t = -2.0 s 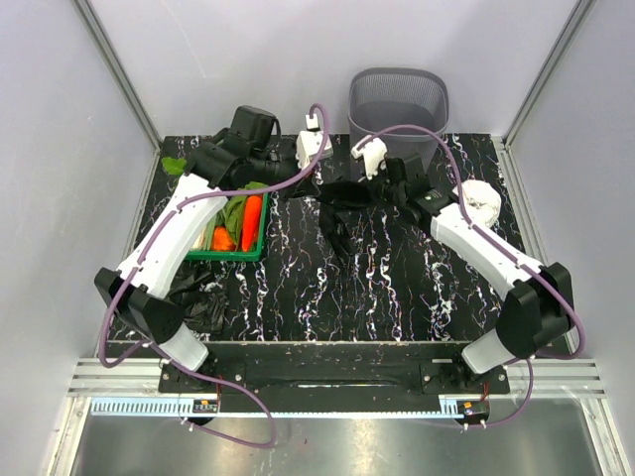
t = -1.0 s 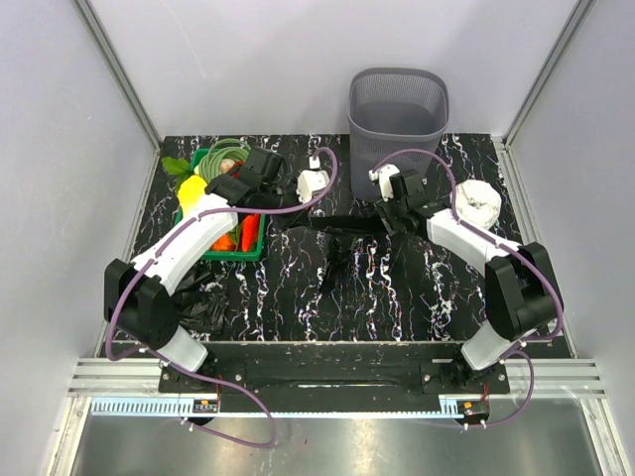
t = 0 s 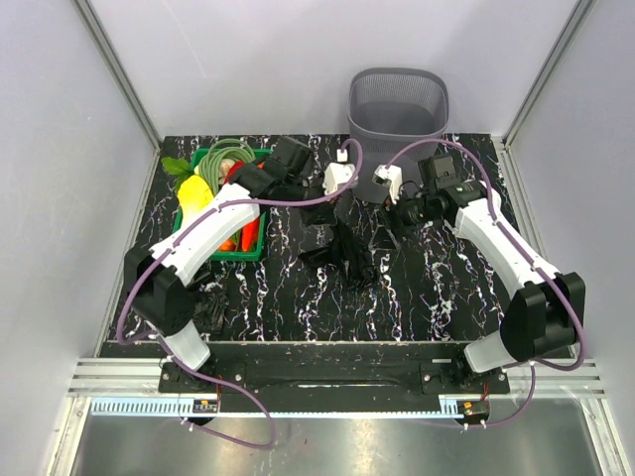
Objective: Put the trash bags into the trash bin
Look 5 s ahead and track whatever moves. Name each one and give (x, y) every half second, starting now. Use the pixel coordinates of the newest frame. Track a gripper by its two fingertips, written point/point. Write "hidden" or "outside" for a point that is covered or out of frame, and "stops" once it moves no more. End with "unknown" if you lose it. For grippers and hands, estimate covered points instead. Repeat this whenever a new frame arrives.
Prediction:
black plastic trash bag: (343, 248) (344, 251) (344, 254) (350, 237) (355, 221) (353, 215) (351, 203) (362, 195) (394, 200) (419, 209) (403, 195)
left gripper: (335, 221)/(338, 218) (336, 226)/(341, 220) (337, 231)/(343, 222) (337, 228)/(343, 217) (336, 224)/(343, 212) (333, 218)/(338, 210) (320, 201)/(322, 197) (297, 180)/(300, 175) (291, 185)/(299, 177) (333, 213)/(343, 205) (372, 222)/(380, 211)
right gripper: (376, 236)/(396, 249) (370, 233)/(388, 245) (363, 229)/(380, 241) (360, 215)/(371, 223) (357, 200)/(362, 205) (364, 197)/(368, 203) (385, 190)/(389, 195) (411, 179)/(414, 184) (424, 175)/(427, 180) (422, 179)/(426, 182) (415, 166)/(419, 170)

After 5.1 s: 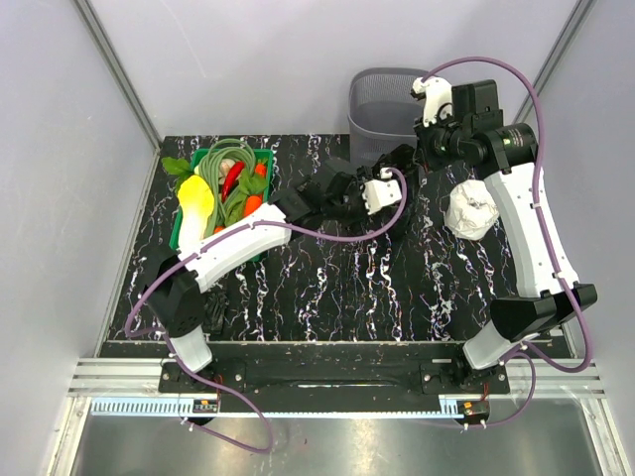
black plastic trash bag: (399, 190) (401, 193) (401, 195) (403, 196) (405, 196) (403, 198) (400, 212) (402, 230) (410, 245) (413, 249) (412, 250)
left gripper: (383, 224)/(391, 212) (382, 219)/(390, 205) (391, 224)/(398, 210) (391, 225)/(397, 213) (388, 227)/(392, 219) (369, 236)/(372, 232) (357, 245)/(360, 241) (354, 265)/(357, 261) (359, 283)/(366, 275) (366, 269)/(379, 257) (373, 245)/(390, 237)
right gripper: (413, 162)/(417, 167) (412, 164)/(416, 169) (412, 164)/(416, 169) (417, 162)/(421, 167) (424, 160)/(428, 165) (441, 159)/(444, 164) (447, 177)/(450, 182) (448, 194)/(451, 198) (450, 202)/(453, 207) (445, 205)/(448, 210) (437, 208)/(440, 213)

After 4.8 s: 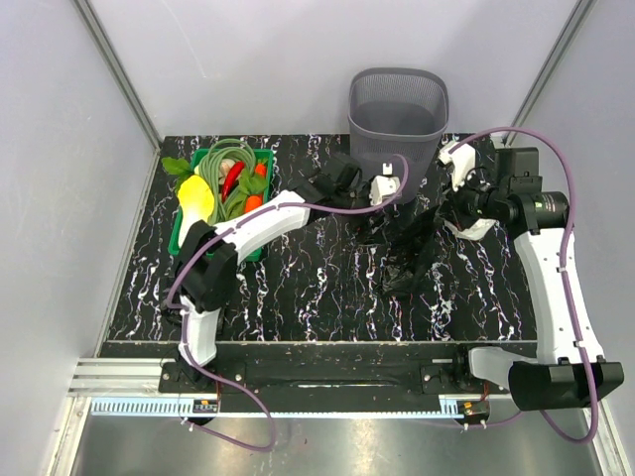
black plastic trash bag: (412, 250) (412, 250) (412, 250) (410, 252) (399, 253) (378, 246) (370, 227) (367, 217) (361, 210) stops
left gripper: (373, 244)/(389, 235) (372, 247)/(394, 242) (376, 246)/(399, 246) (383, 249)/(399, 249) (387, 243)/(392, 241) (382, 219)/(386, 217) (379, 202)/(383, 200) (375, 194)/(379, 192) (376, 187)/(380, 185) stops
right gripper: (438, 209)/(440, 214) (437, 206)/(440, 211) (437, 206)/(440, 211) (437, 206)/(440, 211) (432, 205)/(434, 217) (421, 201)/(420, 231) (420, 202)/(418, 231) (416, 209)/(414, 239) (389, 225)/(392, 251) (381, 216)/(382, 240) (384, 207)/(385, 230)

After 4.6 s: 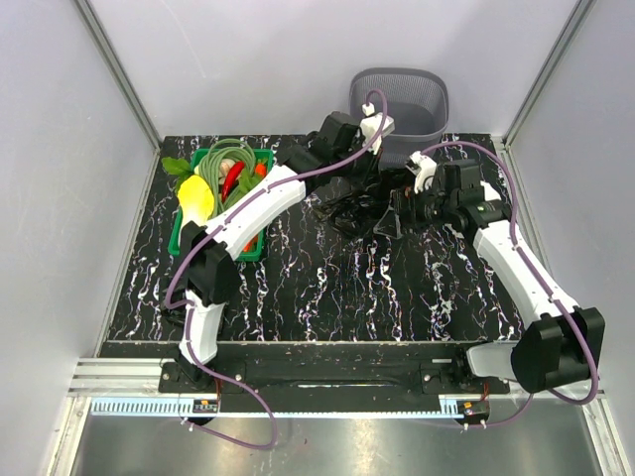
black plastic trash bag: (362, 205) (363, 208) (363, 209) (362, 203) (364, 202) (371, 201) (382, 207) (382, 207) (376, 199) (380, 121) (368, 171)
left gripper: (376, 184)/(380, 182) (374, 187)/(378, 185) (374, 190)/(378, 188) (379, 191)/(383, 189) (381, 193)/(385, 191) (375, 188)/(379, 186) (358, 182)/(361, 179) (331, 174)/(333, 170) (314, 169)/(316, 165) (317, 104)/(319, 100) (322, 172)/(326, 168)
right gripper: (381, 211)/(381, 234) (385, 206)/(386, 229) (387, 202)/(389, 225) (384, 205)/(386, 228) (383, 202)/(384, 224) (398, 200)/(398, 217) (419, 200)/(420, 209) (430, 200)/(432, 206) (429, 191)/(431, 197) (439, 102)/(441, 107) (420, 154)/(423, 160)

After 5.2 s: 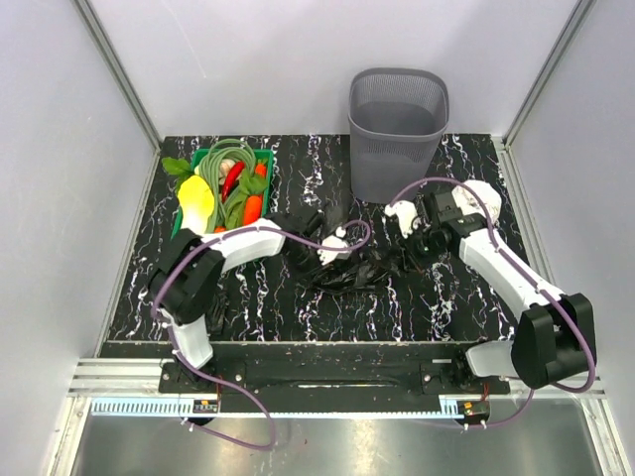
black plastic trash bag: (352, 266) (390, 158) (374, 142) (339, 195) (335, 201) (340, 197) (354, 203) (355, 202) (354, 201) (346, 207) (333, 210)
left gripper: (323, 276)/(328, 272) (304, 154)/(306, 150) (309, 141)/(311, 137) (329, 152)/(331, 149) (336, 148)/(338, 145) (338, 149)/(340, 146) (337, 152)/(339, 149) (333, 148)/(335, 145) (319, 133)/(321, 130) (312, 125)/(314, 122) (320, 134)/(322, 131)
right gripper: (395, 257)/(399, 263) (451, 131)/(453, 137) (441, 141)/(445, 151) (413, 177)/(419, 198) (367, 212)/(369, 234) (364, 204)/(366, 226) (376, 205)/(380, 227) (375, 221)/(379, 231) (379, 237)/(383, 243) (381, 245)/(387, 252) (378, 236)/(394, 248)

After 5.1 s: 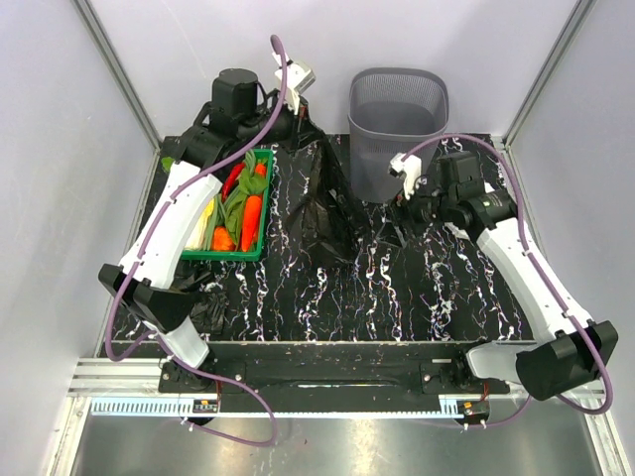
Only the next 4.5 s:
black plastic trash bag: (329, 210) (328, 209) (338, 211) (358, 199) (391, 162) (402, 119) (404, 86) (400, 85) (404, 107) (405, 115)
left gripper: (322, 137)/(324, 134) (339, 152)/(341, 149) (341, 153)/(343, 150) (335, 146)/(337, 142) (324, 116)/(326, 112) (329, 74)/(331, 70) (332, 50)/(334, 45) (337, 56)/(339, 51) (341, 87)/(344, 83) (340, 93)/(343, 89)
right gripper: (377, 233)/(396, 247) (353, 220)/(375, 231) (351, 201)/(365, 210) (370, 173)/(374, 178) (391, 129)/(395, 134) (396, 73)/(399, 78) (392, 41)/(395, 45) (389, 42)/(392, 47) (397, 60)/(400, 65) (404, 69)/(407, 74)

